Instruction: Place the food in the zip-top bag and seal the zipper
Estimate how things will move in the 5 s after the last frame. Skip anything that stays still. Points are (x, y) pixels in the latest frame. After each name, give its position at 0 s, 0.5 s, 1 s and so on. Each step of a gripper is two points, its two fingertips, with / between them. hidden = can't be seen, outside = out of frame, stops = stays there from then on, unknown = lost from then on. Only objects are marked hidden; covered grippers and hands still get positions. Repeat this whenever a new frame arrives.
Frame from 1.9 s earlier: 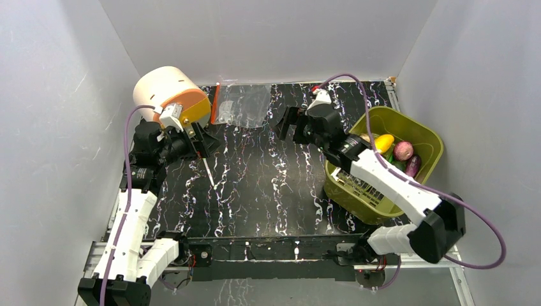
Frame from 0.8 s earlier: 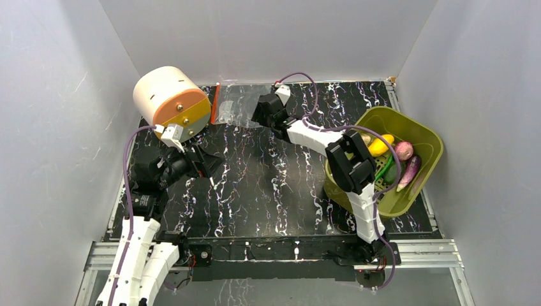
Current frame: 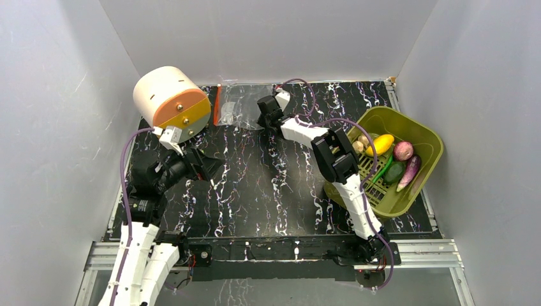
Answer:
clear zip-top bag with orange zipper: (244, 107) (251, 112) (257, 129) (261, 145) (263, 151) (263, 151) (263, 151) (263, 151) (263, 151) (263, 151) (257, 151)
robot's left gripper: (206, 156)/(223, 160) (205, 156)/(222, 160) (204, 157)/(222, 161) (200, 157)/(219, 159) (189, 157)/(210, 157) (177, 160)/(201, 156) (173, 161)/(196, 156) (172, 161)/(196, 156) (173, 161)/(197, 156) (173, 161)/(197, 155) (183, 163)/(203, 156)
robot's right gripper: (262, 123)/(264, 123) (269, 130)/(269, 130) (280, 140)/(280, 140) (289, 155)/(289, 155) (291, 158)/(298, 155) (261, 160)/(271, 156) (246, 169)/(257, 164) (240, 169)/(251, 163) (245, 167)/(253, 162) (250, 167)/(250, 167) (248, 158)/(248, 158)

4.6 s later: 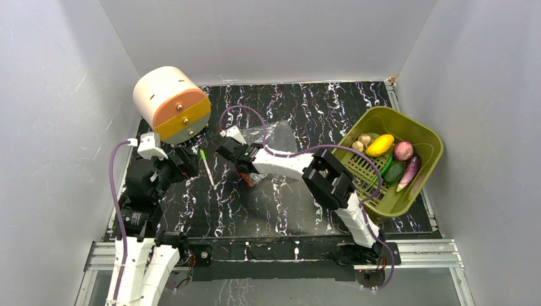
clear zip-top bag with orange zipper: (263, 151) (256, 151) (248, 152) (243, 155) (242, 157) (234, 163) (233, 163) (233, 162) (235, 159) (239, 154) (231, 141)
robot's left gripper: (173, 161)/(197, 156) (180, 162)/(201, 156) (200, 157)/(212, 149) (214, 153)/(222, 146) (218, 151)/(218, 151) (217, 152)/(217, 152) (217, 152)/(217, 152) (217, 151)/(217, 151) (213, 150)/(213, 150) (211, 141)/(211, 141) (222, 130)/(222, 130)
robot's right gripper: (249, 166)/(250, 166) (250, 161)/(250, 161) (245, 158)/(245, 158) (240, 160)/(240, 160) (240, 160)/(240, 160) (235, 160)/(244, 157) (223, 161)/(239, 155) (226, 162)/(241, 155) (253, 147)/(259, 145) (260, 147)/(268, 145) (248, 157)/(265, 150)

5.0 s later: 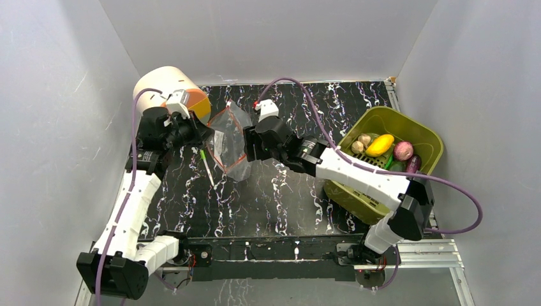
clear zip-top bag with orange zipper: (231, 141) (236, 147) (240, 152) stops
yellow toy mango: (380, 145) (380, 145) (380, 145) (380, 145) (380, 145) (380, 145) (379, 145) (379, 145) (381, 142) (375, 135) (342, 127)
robot's left gripper: (213, 131)/(213, 131) (234, 131)/(234, 131) (238, 142)/(238, 142) (237, 148)/(237, 148) (237, 149)/(237, 149) (238, 149)/(238, 149) (237, 149)/(237, 149) stops
robot's right gripper: (248, 153)/(262, 148) (256, 149)/(275, 142) (294, 136)/(313, 134) (344, 126)/(361, 129) (376, 132)/(390, 140) (377, 137)/(389, 150) (375, 140)/(386, 153) (374, 145)/(381, 156) (374, 146)/(381, 155) (381, 136)/(389, 146) (361, 115)/(372, 123)

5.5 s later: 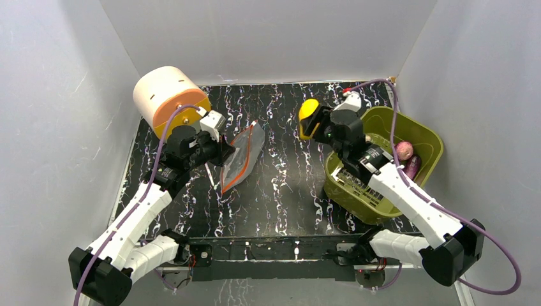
yellow toy mango: (309, 119) (280, 137) (257, 158) (250, 165) (254, 164) (255, 161) (253, 155) (245, 164) (239, 171) stops
robot's right gripper: (304, 126)/(316, 129) (276, 146)/(287, 147) (252, 169)/(263, 169) (248, 171)/(260, 172) (255, 171)/(267, 172) (252, 164)/(264, 167) (248, 160)/(262, 163) (248, 160)/(263, 162) (265, 147)/(281, 145) (317, 114)/(333, 116) (362, 115)/(375, 120)

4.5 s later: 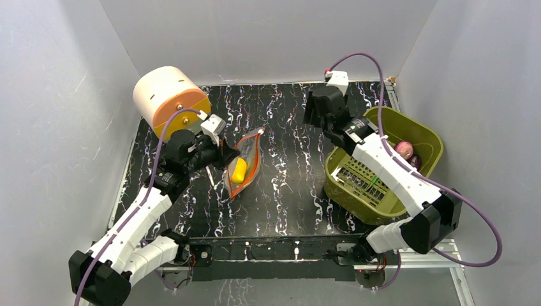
beige garlic bulb: hidden (358, 147) (358, 147) (358, 147) (358, 147) (358, 147) (358, 147) (360, 147) (366, 143) (372, 139) (356, 132)
robot's right gripper: (309, 117)/(325, 118) (357, 113)/(370, 118) (374, 131)/(384, 139) (368, 139)/(376, 148) (360, 142)/(368, 151) (355, 147)/(362, 156) (354, 147)/(362, 156) (355, 147)/(360, 154) (360, 145)/(366, 151) (365, 140)/(371, 146) (364, 129)/(371, 135)

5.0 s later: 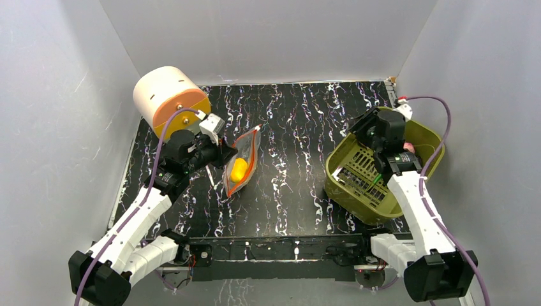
beige garlic bulb: (356, 132) (315, 137) (277, 144) (253, 158) (247, 158) (248, 168) stops
robot's right gripper: (350, 126)/(357, 132) (312, 134)/(319, 137) (275, 147)/(282, 149) (249, 162)/(257, 163) (245, 160)/(253, 162) (244, 155)/(259, 156) (252, 151)/(267, 148) (292, 123)/(307, 123) (340, 113)/(354, 116) (374, 120)/(386, 126) (373, 129)/(382, 138)

